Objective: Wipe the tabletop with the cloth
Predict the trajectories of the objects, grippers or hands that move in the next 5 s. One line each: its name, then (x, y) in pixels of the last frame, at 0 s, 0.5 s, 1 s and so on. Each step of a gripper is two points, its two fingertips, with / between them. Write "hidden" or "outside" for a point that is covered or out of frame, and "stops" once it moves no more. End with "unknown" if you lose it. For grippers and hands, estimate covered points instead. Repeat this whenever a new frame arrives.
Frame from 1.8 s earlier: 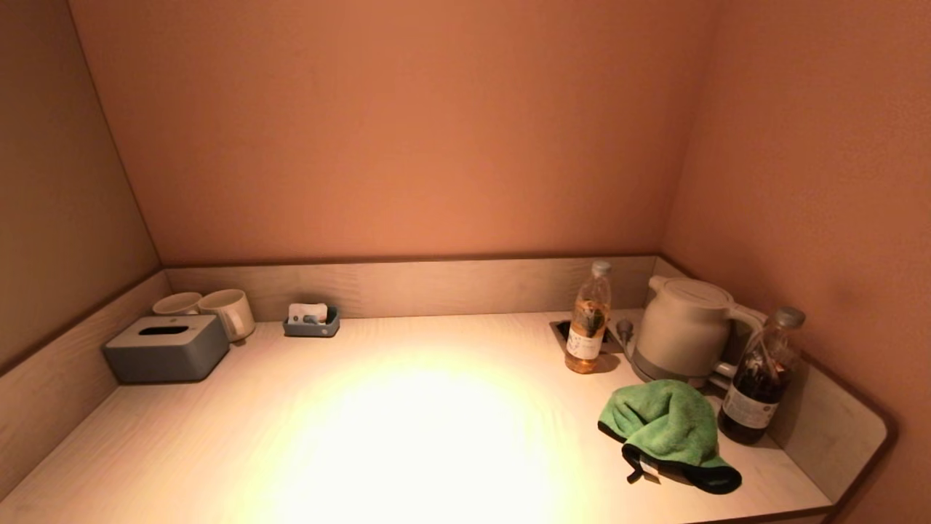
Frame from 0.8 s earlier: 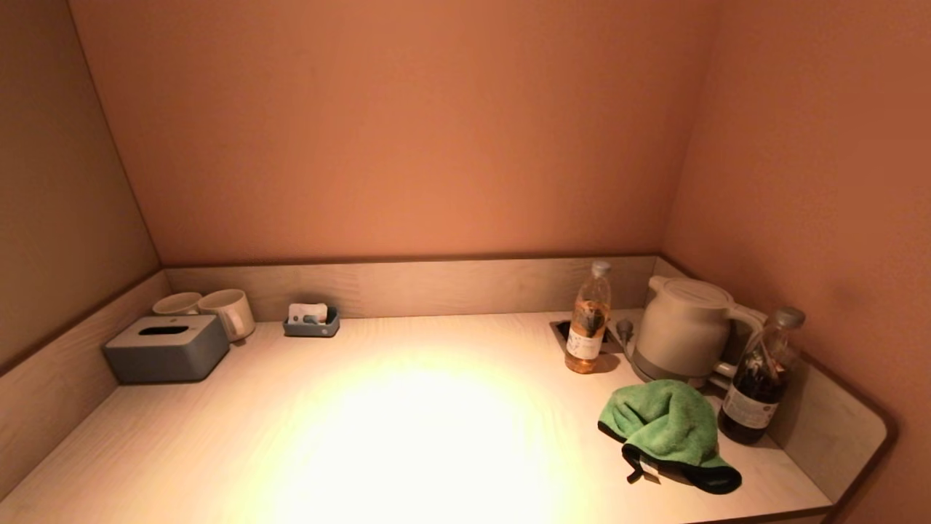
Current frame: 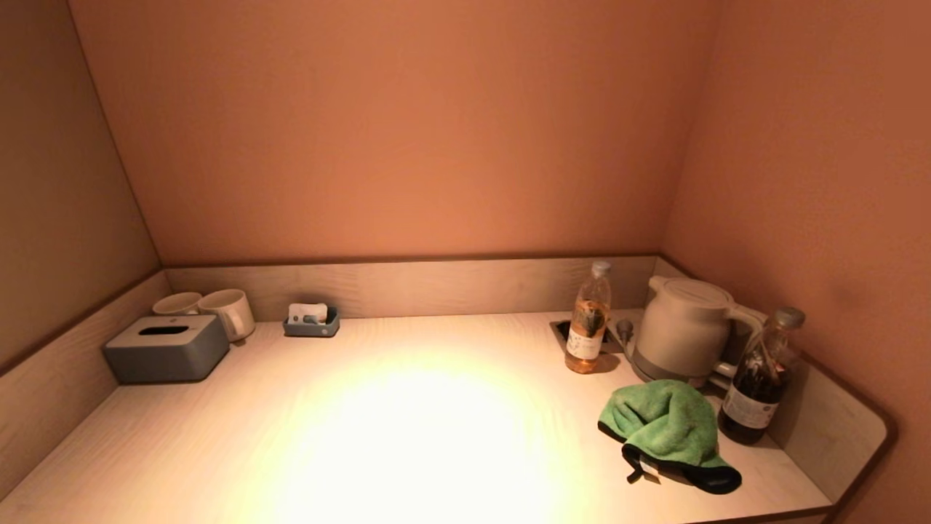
robot's right gripper: outside outside outside (804, 305)/(805, 305) (716, 345)/(717, 345) (714, 396)/(714, 397) (699, 407)/(700, 407) (668, 404)/(704, 411) (649, 403)/(702, 412) (631, 409)/(690, 413) (628, 412)/(688, 414)

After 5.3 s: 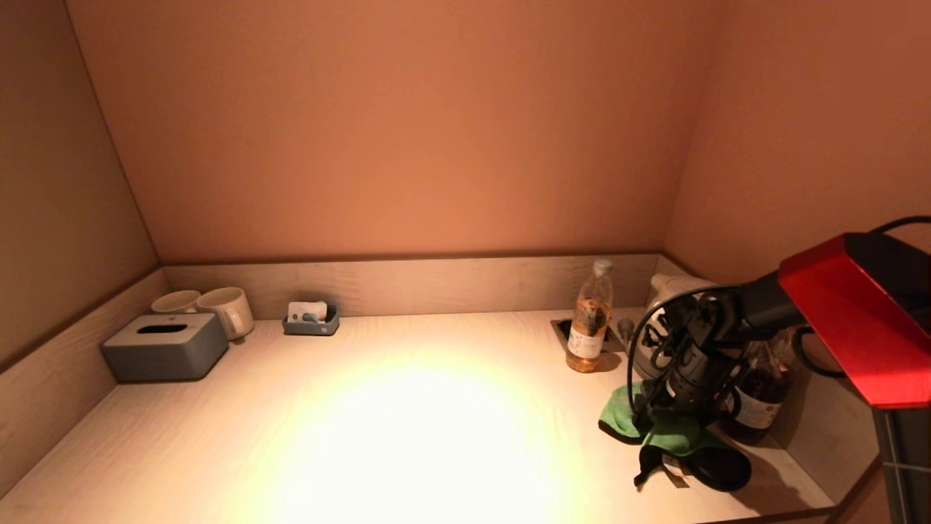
green cloth: (671, 432) (662, 428) (649, 405) (582, 350) (512, 357) (467, 383) (437, 406) (411, 406) (387, 408) (370, 418) (370, 419)
robot's right gripper: (628, 417)/(682, 419) (653, 410)/(656, 410) (649, 382)/(652, 382) (584, 336)/(587, 336) (509, 340)/(512, 339) (461, 369)/(464, 368) (442, 392)/(445, 391) (409, 389)/(412, 388) (376, 386)/(379, 384) (359, 394)/(361, 392) (372, 412)/(374, 410)

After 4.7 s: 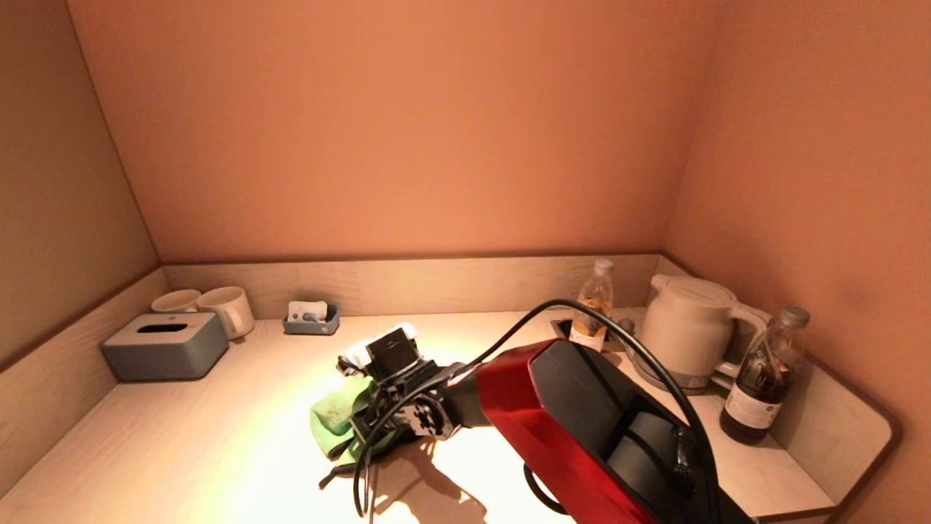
green cloth: (362, 424) (377, 415) (400, 411) (422, 427) (398, 464) (349, 466) (365, 435) (421, 413) (438, 437) (386, 477) (304, 512)
robot's right gripper: (364, 406)/(367, 404) (375, 414)/(377, 413) (414, 406)/(416, 404) (450, 436)/(452, 435) (404, 462)/(406, 460) (358, 445)/(361, 443) (379, 413)/(382, 411) (434, 402)/(436, 401) (464, 430)/(467, 428) (400, 455)/(403, 452) (330, 489)/(333, 486)

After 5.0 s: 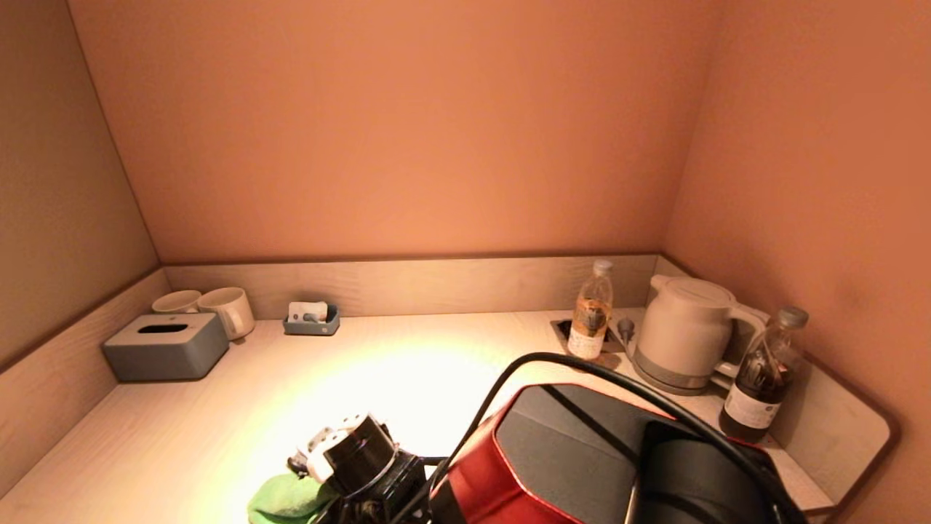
green cloth: (304, 512) (313, 512) (393, 472) (428, 426) (411, 401) (357, 418) (342, 444) (351, 474) (396, 435) (425, 405) (389, 414)
robot's right gripper: (330, 489)/(333, 486) (345, 508)/(348, 505) (435, 472)/(437, 470) (450, 413)/(452, 412) (419, 379)/(422, 378) (364, 399)/(366, 398) (341, 444)/(344, 441) (373, 486)/(376, 483) (439, 414)/(441, 412) (425, 385)/(428, 384) (373, 396)/(376, 394)

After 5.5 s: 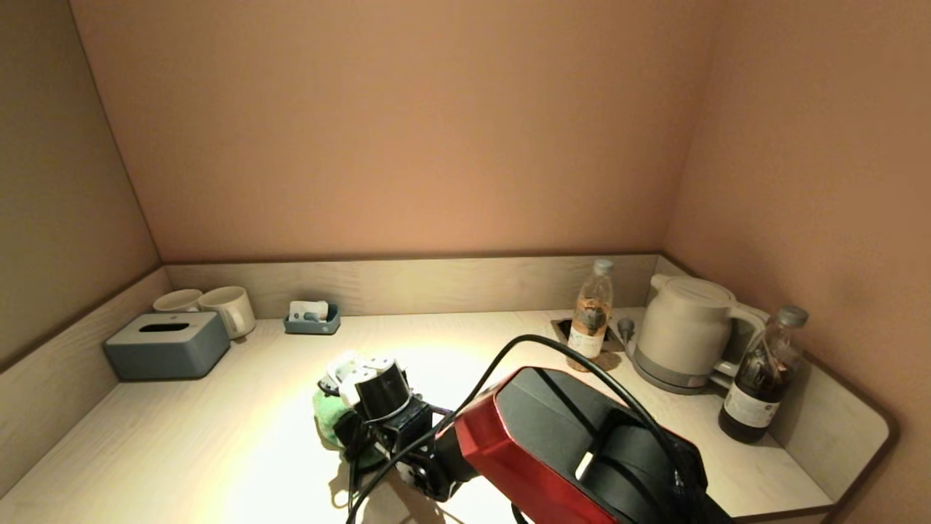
green cloth: (356, 422) (400, 361) (419, 346) (419, 358) (412, 365) (384, 382) (393, 383) (405, 384) (451, 366) (501, 349) (545, 338)
robot's right gripper: (351, 399)/(353, 397) (394, 331)/(396, 330) (421, 315)/(423, 313) (416, 337)/(418, 335) (404, 350)/(407, 348) (385, 364)/(387, 362) (378, 390)/(380, 388) (409, 379)/(411, 376) (456, 346)/(459, 344) (491, 338)/(494, 336) (519, 331)/(522, 329)

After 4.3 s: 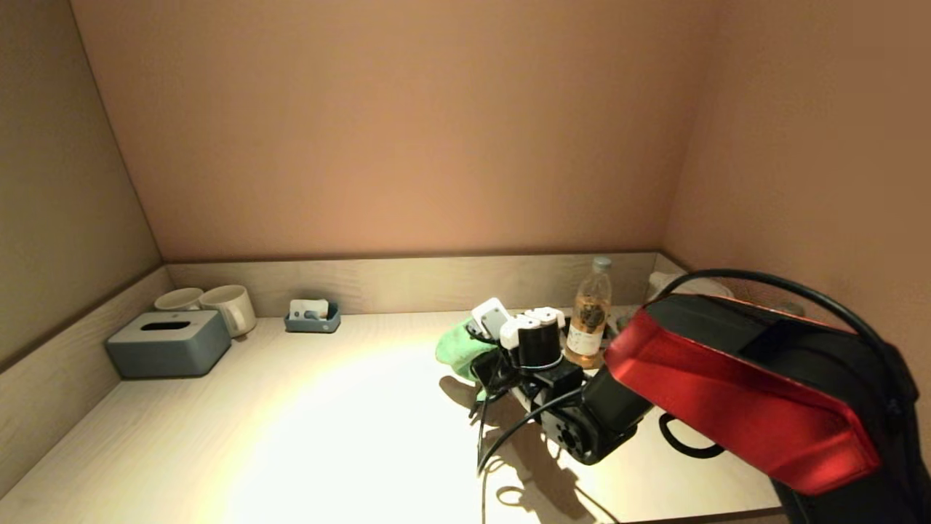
green cloth: (480, 354) (524, 343) (568, 332) (618, 329) (674, 360) (679, 390) (670, 411) (664, 414) (657, 404) (647, 421) (647, 421)
robot's right gripper: (482, 338)/(484, 336) (501, 337)/(504, 336) (552, 319)/(555, 317) (627, 311)/(631, 310) (693, 343)/(697, 342) (683, 374)/(702, 371) (673, 390)/(723, 383) (664, 388)/(726, 375) (656, 362)/(718, 348) (659, 417)/(722, 399) (676, 397)/(740, 379)

